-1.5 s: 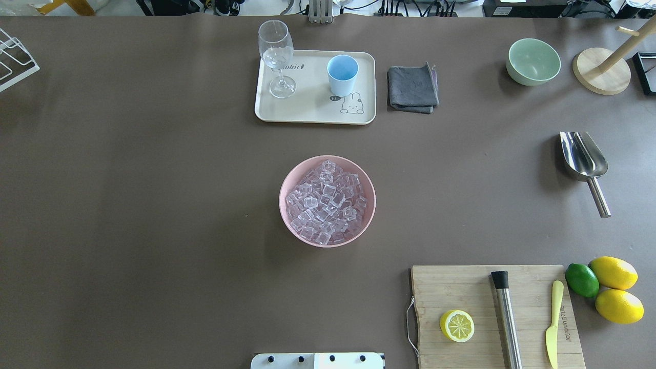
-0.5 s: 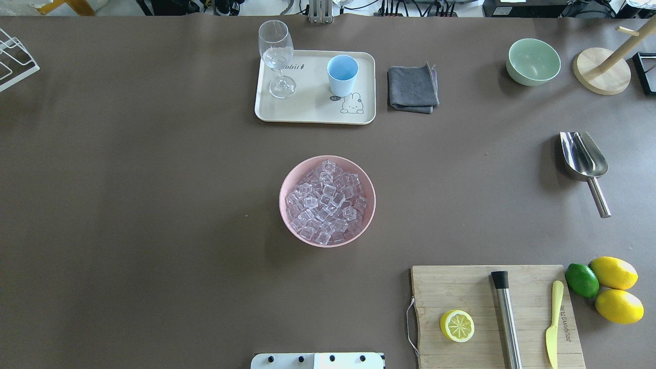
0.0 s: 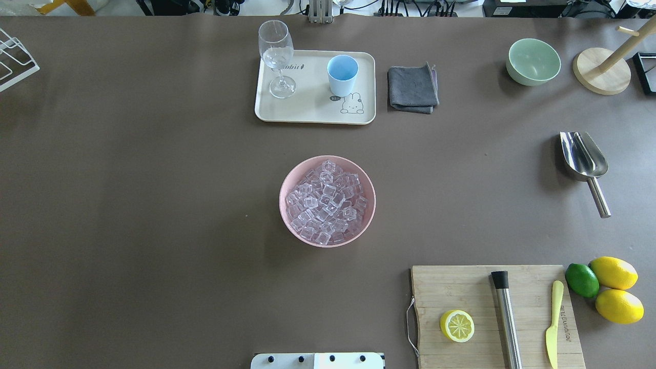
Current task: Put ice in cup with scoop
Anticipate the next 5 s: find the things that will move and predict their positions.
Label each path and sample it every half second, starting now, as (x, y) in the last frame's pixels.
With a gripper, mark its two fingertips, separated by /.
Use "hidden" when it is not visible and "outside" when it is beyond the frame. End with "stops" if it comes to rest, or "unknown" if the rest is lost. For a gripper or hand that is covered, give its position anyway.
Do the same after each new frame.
metal ice scoop: (586, 166) (586, 166) (586, 166) (586, 166) (586, 166) (586, 166) (587, 166) (587, 163) (589, 152) (577, 138) (559, 131)
robot's left gripper: outside outside outside outside/(8, 142) (3, 130)/(35, 146) (65, 139)/(89, 162) (139, 179)/(150, 210) (174, 176)/(174, 211) (211, 158)/(205, 193) (241, 163)/(233, 198) (264, 181)/(257, 216)
robot's right gripper: outside outside (637, 164)/outside (606, 181)/(643, 191) (594, 193)/(630, 195) (586, 198)/(621, 198) (586, 197)/(603, 197) (587, 195)/(595, 195) (598, 186)/(606, 184) (597, 165)/(603, 159) (597, 150)/(599, 141)

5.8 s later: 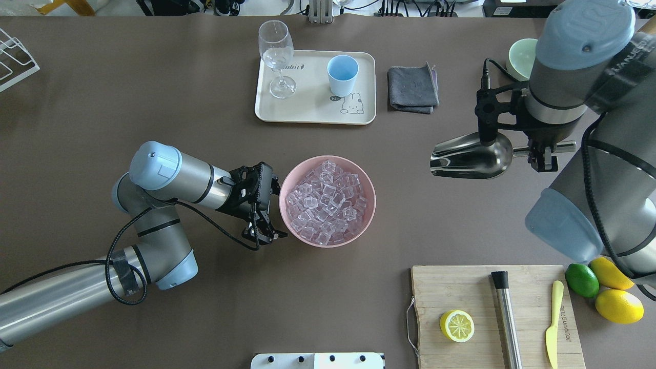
metal ice scoop: (487, 157) (460, 156) (424, 163) (403, 176) (392, 184) (386, 187) (377, 187) (367, 187) (360, 188) (363, 185) (366, 185)
robot's right gripper: (533, 161)/(531, 150) (505, 156)/(503, 145) (464, 156)/(461, 145) (448, 171)/(445, 161) (444, 180)/(441, 170) (435, 178)/(433, 169) (416, 174)/(415, 164) (406, 180)/(404, 171) (399, 183)/(398, 174) (400, 184)/(399, 175) (401, 189)/(402, 179)

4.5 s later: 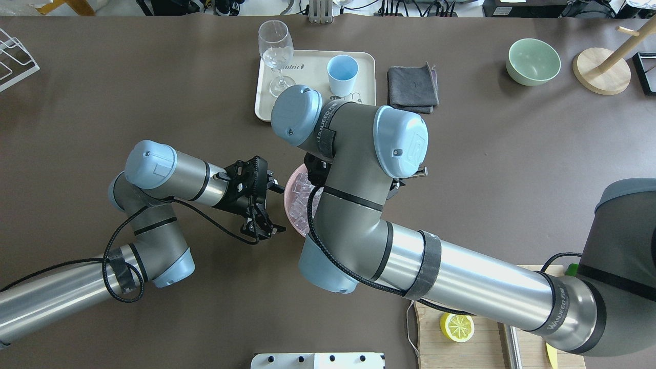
metal ice scoop: (363, 186) (366, 185) (364, 182) (355, 184) (348, 183) (351, 182) (370, 171) (400, 145) (420, 121) (423, 100) (409, 86)
robot's left gripper: (283, 193)/(282, 229) (283, 187)/(284, 222) (285, 187)/(287, 222) (286, 188)/(290, 221) (290, 194)/(295, 227) (291, 196)/(296, 229) (292, 198)/(296, 232) (286, 194)/(290, 227) (263, 182)/(266, 214) (237, 159)/(245, 190) (183, 140)/(202, 166)
robot's right gripper: (400, 184)/(399, 175) (401, 188)/(401, 179) (402, 190)/(403, 181) (387, 199)/(389, 190) (385, 200)/(387, 190) (386, 200)/(388, 191) (397, 203)/(400, 193) (431, 176)/(436, 167) (449, 155)/(454, 147) (448, 136)/(454, 130) (423, 114)/(430, 109)

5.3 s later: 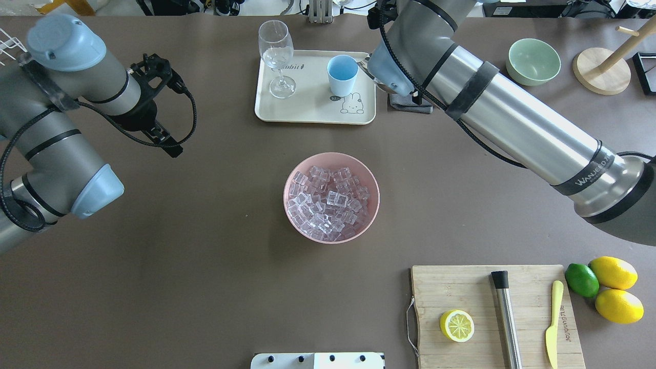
metal ice scoop: (402, 81) (393, 75) (387, 69) (386, 64) (398, 59) (414, 54) (438, 48) (525, 77) (608, 108) (622, 134) (610, 152)
robot's left gripper: (153, 129)/(178, 154) (73, 107)/(106, 127) outside/(5, 134) outside outside outside outside outside outside stops
robot's right gripper: (416, 104)/(423, 100) (415, 99)/(422, 94) (412, 92)/(419, 87) (412, 90)/(419, 84) (413, 87)/(420, 82) (413, 84)/(420, 78) (467, 70)/(474, 64) (565, 100)/(574, 94) (621, 156)/(632, 152) (620, 180)/(630, 180) (604, 188)/(613, 189)

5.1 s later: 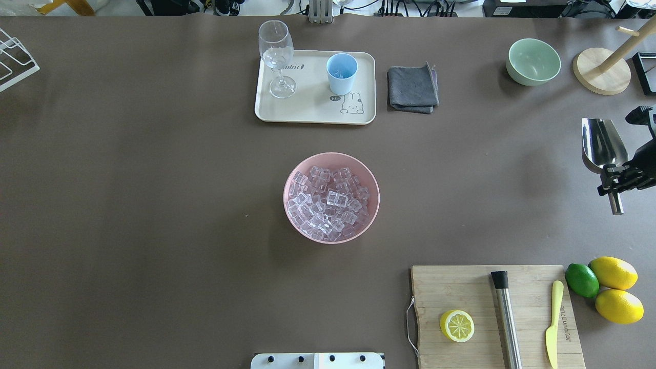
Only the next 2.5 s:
metal ice scoop: (605, 156) (592, 167) stops
robot's right gripper: (599, 193)/(608, 193) (588, 202)/(596, 202) (578, 201)/(603, 202) (581, 175)/(618, 176) outside outside

